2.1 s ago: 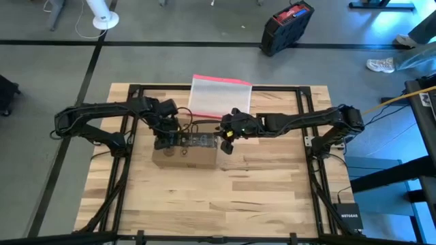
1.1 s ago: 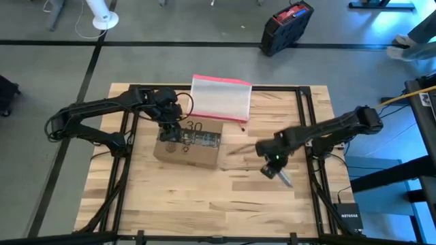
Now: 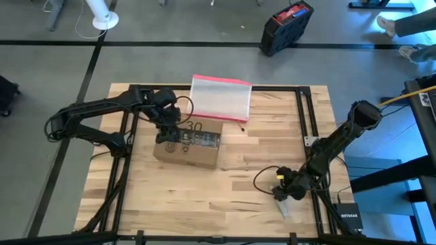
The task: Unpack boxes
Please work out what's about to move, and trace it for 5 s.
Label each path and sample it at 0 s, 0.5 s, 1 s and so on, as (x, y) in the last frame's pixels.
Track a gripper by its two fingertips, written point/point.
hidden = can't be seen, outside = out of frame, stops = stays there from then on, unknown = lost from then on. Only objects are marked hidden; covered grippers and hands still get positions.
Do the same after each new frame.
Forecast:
brown cardboard box: (188, 142) (187, 147) (187, 152) (188, 156) (187, 158) (186, 154) (187, 155) (188, 155) stops
robot's left gripper: (178, 131)/(177, 139) (181, 136)/(180, 143) (177, 148)/(175, 154) (181, 153)/(178, 159) (181, 149)/(179, 155) (184, 144)/(183, 150) (186, 144)/(185, 150) (187, 142)/(187, 148) (190, 138)/(190, 144) (191, 129)/(190, 136) (185, 150)/(181, 156)
robot's right gripper: (275, 197)/(282, 194) (250, 187)/(254, 180) (228, 154)/(233, 147) (210, 150)/(212, 140) (211, 159)/(210, 149) (211, 163)/(209, 157) (205, 162)/(205, 155) (205, 170)/(205, 167) (203, 171)/(203, 171) (210, 168)/(210, 168) (206, 163)/(206, 163)

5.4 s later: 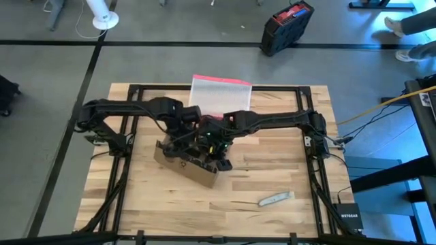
brown cardboard box: (190, 157) (193, 157) (192, 158) (193, 154) (193, 145) (193, 142) (195, 143) (196, 143) (197, 141) (199, 141) (197, 137)
robot's left gripper: (187, 150)/(183, 158) (184, 157)/(181, 162) (178, 161)/(178, 161) (177, 161)/(176, 161) (181, 151)/(181, 151) (174, 153)/(174, 154) (175, 153)/(175, 153) (181, 152)/(181, 152) (179, 156)/(179, 156) (167, 152)/(167, 152) (160, 150)/(160, 150)
robot's right gripper: (207, 164)/(207, 164) (213, 163)/(213, 162) (219, 166)/(217, 160) (217, 159)/(215, 152) (213, 149)/(212, 142) (208, 150)/(207, 143) (205, 147)/(204, 140) (212, 138)/(213, 132) (218, 126)/(218, 120) (220, 130)/(220, 130) (225, 124)/(225, 124)

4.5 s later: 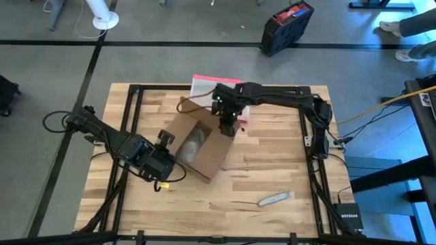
brown cardboard box: (199, 141) (197, 137) (194, 138) (194, 138) (194, 137) (194, 135) (188, 137) (188, 143) (204, 146) (219, 149) (220, 148)
robot's left gripper: (167, 152)/(167, 152) (160, 150)/(160, 150) (161, 149)/(161, 149) (161, 149)/(161, 149) (161, 148)/(161, 148) (163, 147)/(163, 147) (152, 161)/(152, 164) (163, 168)/(162, 172) (185, 162)/(185, 162) (208, 157)/(208, 159) (195, 145)/(195, 149)
robot's right gripper: (220, 130)/(220, 130) (225, 124)/(225, 124) (227, 118)/(227, 115) (210, 133)/(205, 127) (200, 152)/(196, 147) (219, 137)/(218, 129) (222, 136)/(222, 129) (221, 140)/(221, 133) (223, 143)/(222, 135) (225, 144)/(223, 136) (229, 152)/(224, 144)

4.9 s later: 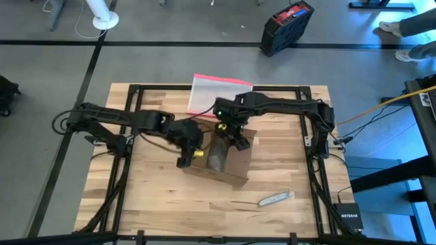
brown cardboard box: (219, 150) (223, 137) (235, 135) (235, 134) (236, 134) (236, 133) (236, 132) (235, 132) (235, 131) (234, 132) (234, 134)
robot's left gripper: (200, 147)/(200, 151) (192, 148)/(192, 151) (194, 155)/(194, 158) (195, 160)/(195, 163) (200, 160)/(200, 164) (208, 158)/(207, 161) (213, 129)/(213, 133) (210, 150)/(209, 154) (205, 154)/(205, 158) (206, 155)/(205, 158) (203, 158)/(202, 161)
robot's right gripper: (228, 149)/(224, 141) (234, 159)/(229, 152) (245, 148)/(242, 142) (248, 129)/(246, 124) (249, 117)/(248, 112) (248, 120)/(248, 114) (250, 117)/(250, 111) (249, 112)/(250, 107) (243, 113)/(245, 108) (246, 106)/(248, 100) (235, 138)/(235, 134)

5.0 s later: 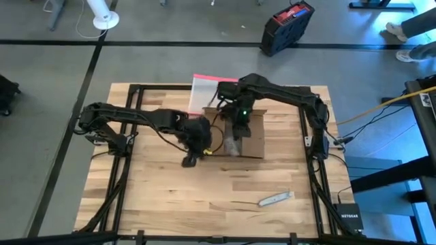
brown cardboard box: (234, 134) (233, 135) (232, 137) (232, 137) (232, 135) (232, 133) (231, 135) (230, 135) (228, 136) (225, 137) (221, 135)
robot's left gripper: (203, 158)/(202, 161) (198, 158)/(197, 162) (197, 157)/(196, 160) (199, 156)/(197, 159) (202, 160)/(200, 163) (203, 167)/(201, 171) stops
robot's right gripper: (235, 138)/(235, 134) (234, 145)/(233, 142) (237, 150)/(236, 148) (226, 150)/(226, 148) (227, 139)/(227, 135) (227, 137)/(228, 132) (227, 143)/(228, 139) (223, 148)/(224, 146) (219, 149)/(220, 147) (221, 147)/(222, 144) (207, 146)/(208, 142)

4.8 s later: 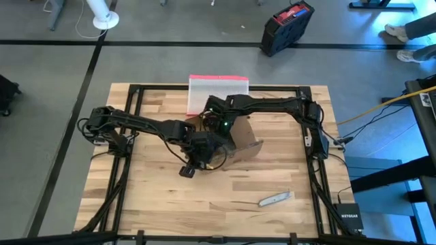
brown cardboard box: (223, 137) (220, 133) (219, 134) (219, 134) (216, 132) (208, 141) (205, 144) (203, 145) (201, 147) (204, 157) (206, 165)
white mesh pouch with pink trim: (218, 96) (217, 94) (216, 92) (214, 90) stops
robot's left gripper: (202, 169)/(201, 173) (202, 163)/(201, 166) (189, 158)/(188, 162) (196, 159)/(195, 162) (197, 156)/(196, 159) (174, 155)/(173, 159) (163, 153)/(162, 157) (162, 152)/(161, 155) (158, 149)/(157, 153) (154, 139)/(153, 143) (163, 132)/(159, 141)
robot's right gripper: (211, 148)/(213, 145) (205, 143)/(206, 141) (205, 140)/(205, 140) (208, 144)/(208, 143) (205, 146)/(206, 145) (206, 149)/(206, 149) (210, 132)/(210, 132) (215, 136)/(215, 136) (207, 141)/(207, 141) (211, 155)/(211, 155) (214, 158)/(214, 158)

